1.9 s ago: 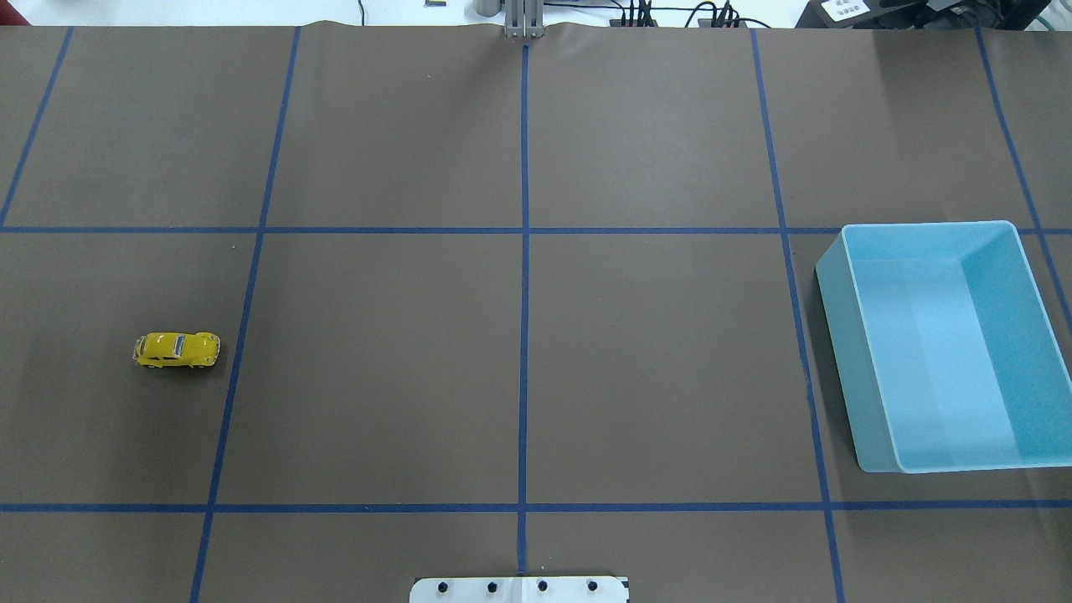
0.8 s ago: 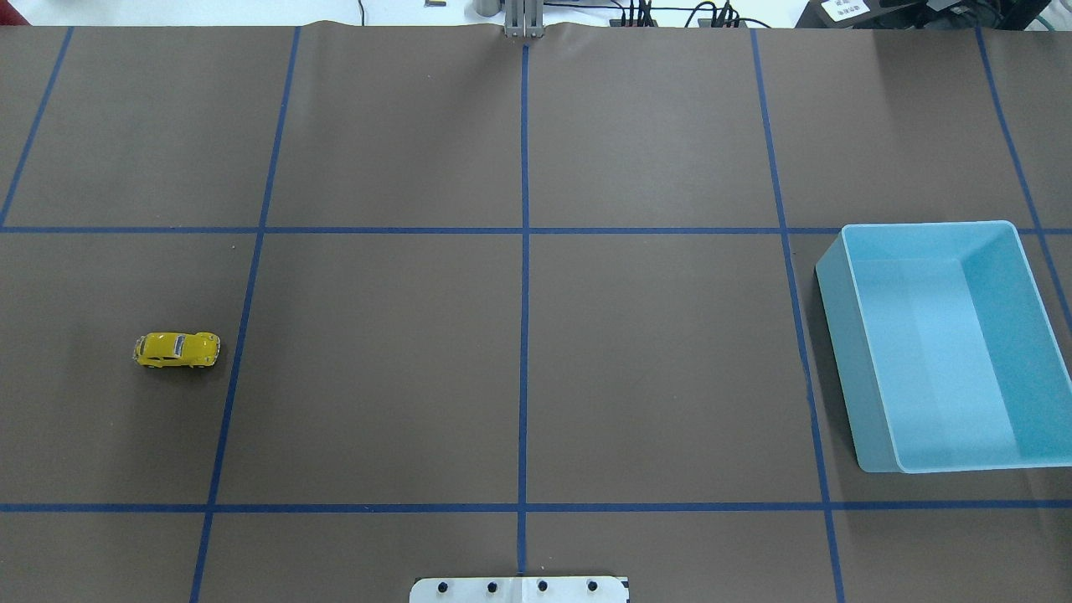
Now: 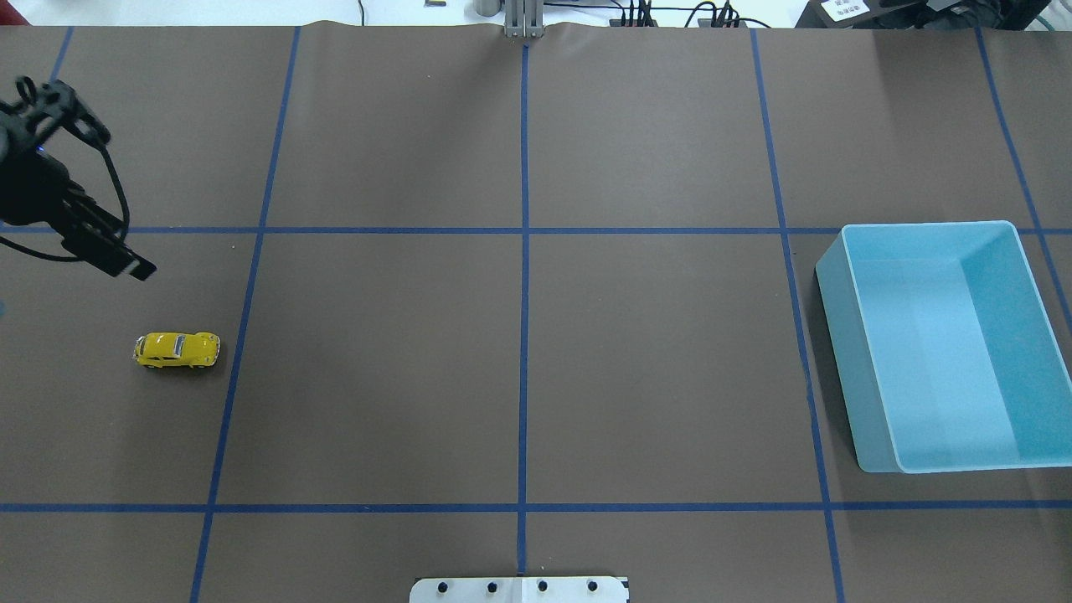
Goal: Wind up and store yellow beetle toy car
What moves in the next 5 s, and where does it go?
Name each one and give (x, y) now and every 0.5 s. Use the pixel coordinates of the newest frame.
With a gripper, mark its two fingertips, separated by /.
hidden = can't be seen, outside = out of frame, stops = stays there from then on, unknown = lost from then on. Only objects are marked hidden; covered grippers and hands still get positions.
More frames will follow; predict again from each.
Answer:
yellow beetle toy car: (178, 350) (178, 350) (178, 350) (178, 350) (178, 350) (178, 350) (178, 350) (184, 347) (194, 342) (241, 319) (331, 300)
robot's left gripper: (125, 232)/(152, 273) (216, 289)/(232, 347) (223, 348)/(223, 417) (197, 340)/(176, 407) (181, 321)/(158, 384) (180, 311)/(159, 371) (179, 314)/(161, 373) (181, 318)/(166, 373) (188, 330)/(180, 359) (236, 310)/(228, 340) (329, 284)/(323, 313)

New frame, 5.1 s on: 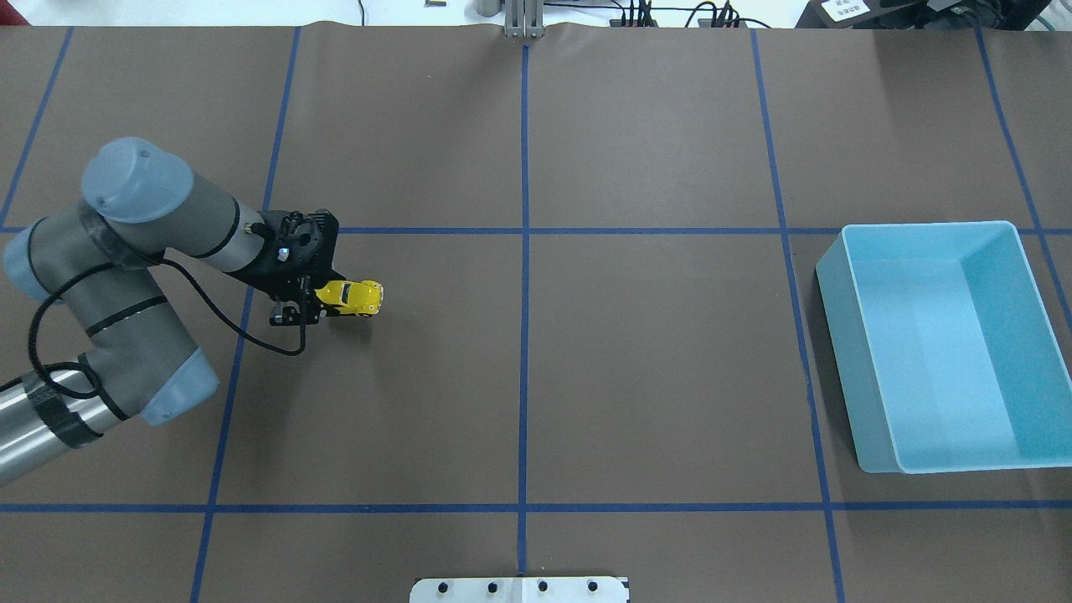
yellow beetle toy car: (348, 296) (364, 306) (359, 307) (339, 310) (319, 307) (322, 308) (421, 319) (527, 332) (610, 342) stops
robot's left gripper: (343, 286)/(336, 315) (363, 298)/(356, 326) (355, 298)/(348, 326) (339, 298)/(331, 325) (321, 296)/(312, 323) (310, 280)/(296, 324) (296, 258)/(279, 312) (228, 206)/(217, 260) (54, 161)/(64, 210) outside outside

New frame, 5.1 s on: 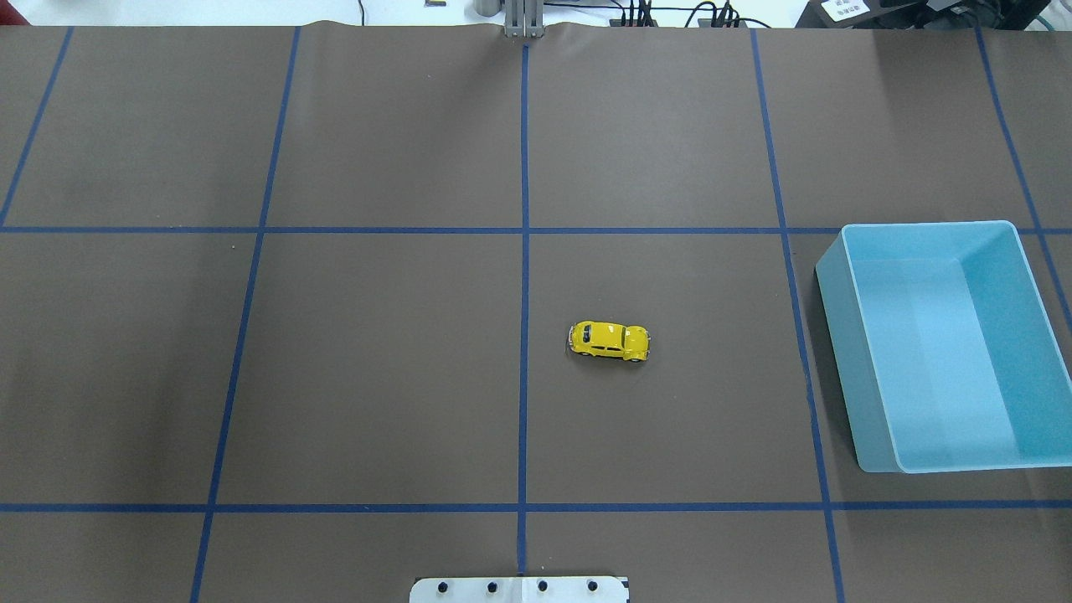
robot's right gripper: outside outside (1009, 224)/(1062, 188) (867, 239)/(908, 199) (739, 280)/(767, 225) (699, 322)/(711, 259) (655, 359)/(663, 299) (641, 378)/(645, 319) (648, 368)/(652, 311) (644, 369)/(648, 313) (638, 365)/(641, 316)

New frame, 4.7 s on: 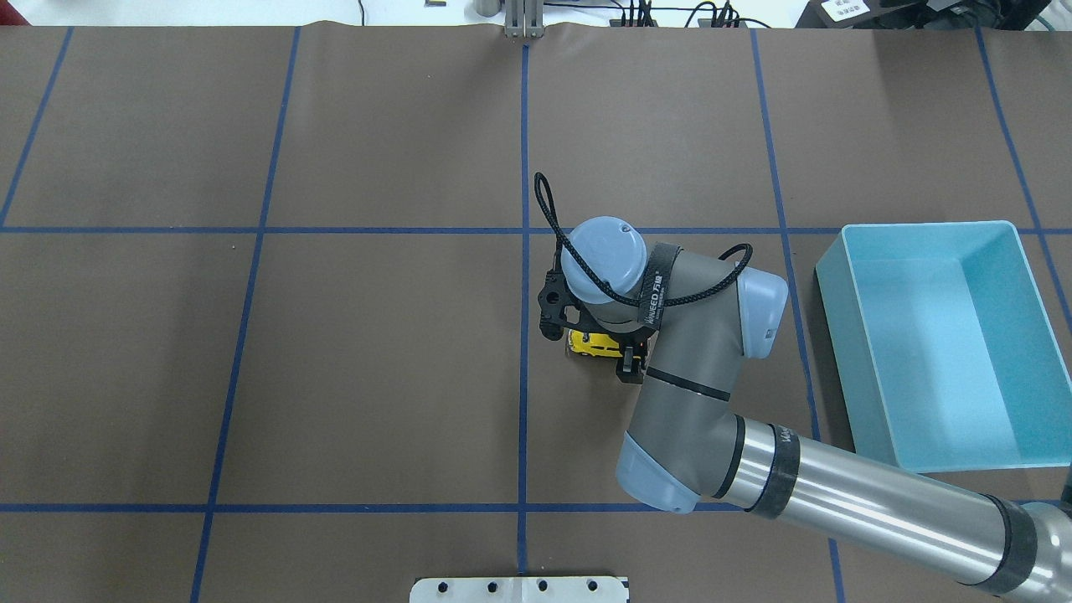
yellow beetle toy car: (610, 342) (608, 342) (607, 336) (662, 324) (758, 309) (859, 303) (937, 324) (956, 343) stops
robot's right gripper: (642, 368)/(645, 314) (636, 364)/(640, 317) (632, 359)/(636, 326) (669, 342)/(674, 307) (781, 335)/(786, 297) (895, 323)/(895, 284) (982, 346)/(981, 308) (1003, 369)/(1000, 311) (1008, 361)/(1008, 294) outside outside

